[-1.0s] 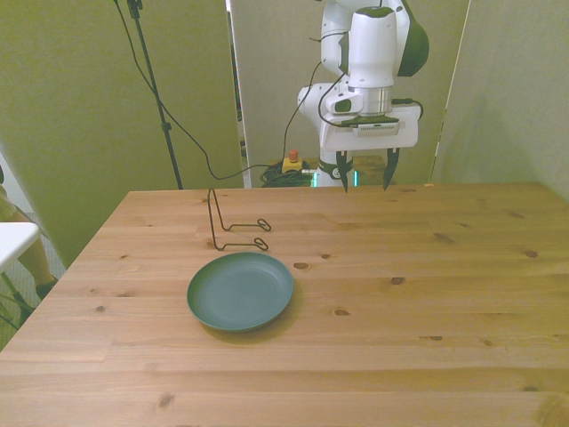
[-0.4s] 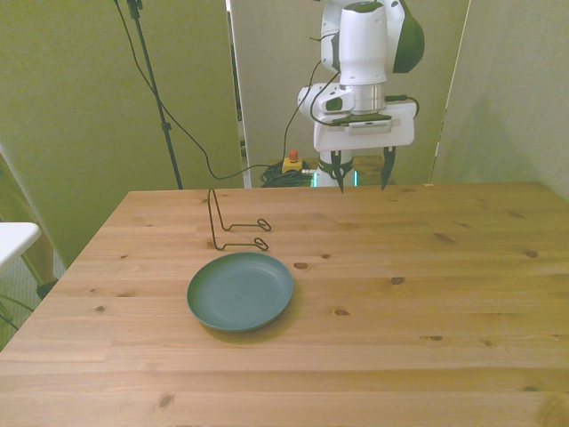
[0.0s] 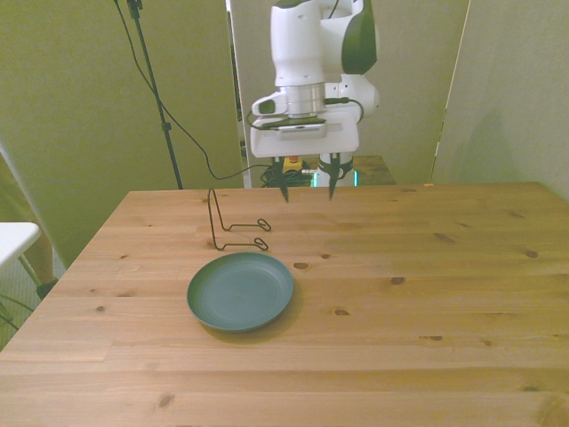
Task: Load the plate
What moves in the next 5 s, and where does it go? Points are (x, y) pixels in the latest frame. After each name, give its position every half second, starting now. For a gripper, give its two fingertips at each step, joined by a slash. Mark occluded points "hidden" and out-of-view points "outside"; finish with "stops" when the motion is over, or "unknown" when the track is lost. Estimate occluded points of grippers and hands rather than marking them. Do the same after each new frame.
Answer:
teal round plate: (240, 292) (240, 292) (240, 292) (241, 292) (245, 293) (248, 293) (260, 294) (271, 282) (280, 267) (285, 245) (274, 202)
robot gripper: (287, 202)/(330, 200) (215, 220)/(258, 219) (192, 254)/(234, 253) (189, 278)/(231, 276) (197, 291)/(239, 287) (200, 294)/(240, 289) (211, 295)/(238, 293) (221, 279)/(239, 278) (231, 259)/(241, 258) (237, 230)/(241, 230) (232, 174)/(236, 174)

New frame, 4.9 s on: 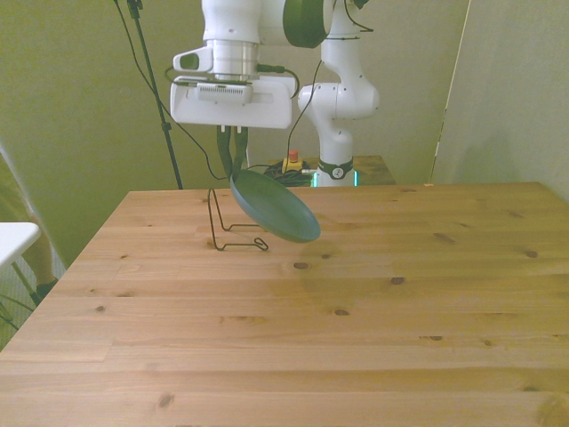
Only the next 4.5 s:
teal round plate: (275, 206) (273, 187) (254, 181) (238, 174) (221, 167) (223, 172) (225, 180) (228, 189) (229, 194) (229, 197)
robot gripper: (230, 180)/(235, 180) (239, 153)/(243, 153) (228, 142)/(232, 142) (214, 133)/(218, 133) (200, 124)/(204, 124) (203, 128)/(207, 128) (206, 138)/(210, 138) (209, 148)/(213, 148) (211, 154)/(215, 154) (212, 157)/(216, 157)

